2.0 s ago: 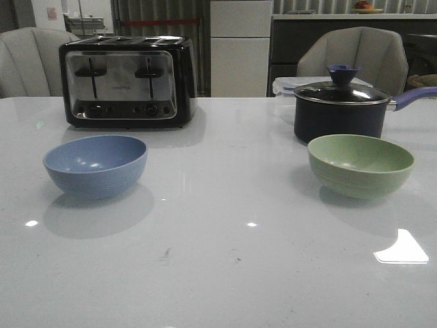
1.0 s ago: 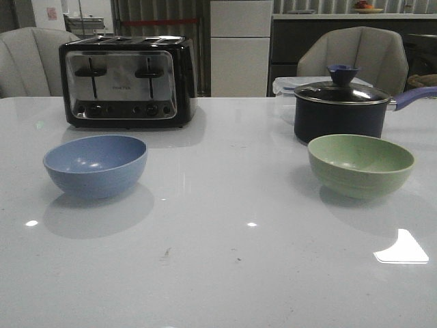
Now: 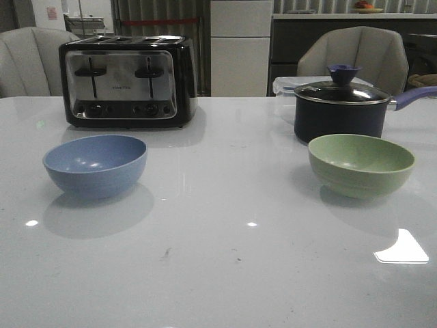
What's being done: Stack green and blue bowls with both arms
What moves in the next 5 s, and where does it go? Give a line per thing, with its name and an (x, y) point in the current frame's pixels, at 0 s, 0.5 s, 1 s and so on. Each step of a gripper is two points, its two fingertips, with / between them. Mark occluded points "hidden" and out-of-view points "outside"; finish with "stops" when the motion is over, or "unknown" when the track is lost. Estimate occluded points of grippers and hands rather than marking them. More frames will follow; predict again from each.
green bowl: (361, 166) (361, 166) (361, 166) (361, 166) (358, 166) (327, 147) (242, 189) (220, 216) (217, 219) stops
robot's right gripper: outside outside outside (410, 143)/outside (386, 172)/(411, 175) (377, 147)/(391, 148) (274, 180)/(286, 178) (242, 201)/(266, 196) (296, 81)/(319, 77) outside outside

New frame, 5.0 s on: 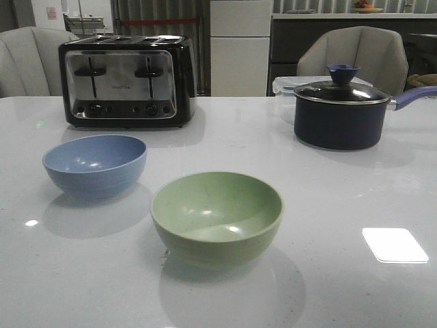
blue bowl: (96, 166) (96, 166) (96, 166) (95, 161) (98, 128) (141, 86) (213, 159) (218, 184) (219, 198) (216, 200) (215, 201)
robot's left gripper: outside (6, 124)/(53, 131) (50, 152)/(87, 159) (63, 164)/(76, 167) (51, 103)/(60, 104) (106, 73)/(116, 73) (173, 144)/(183, 145) (181, 162)/(190, 164) (181, 177)/(189, 180) (176, 173)/(202, 181) (133, 47)/(162, 51)

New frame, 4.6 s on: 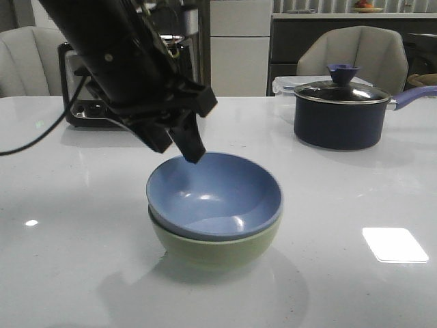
robot's left gripper: (174, 161)/(200, 169) (105, 29)/(134, 34) outside outside outside outside outside outside outside stops

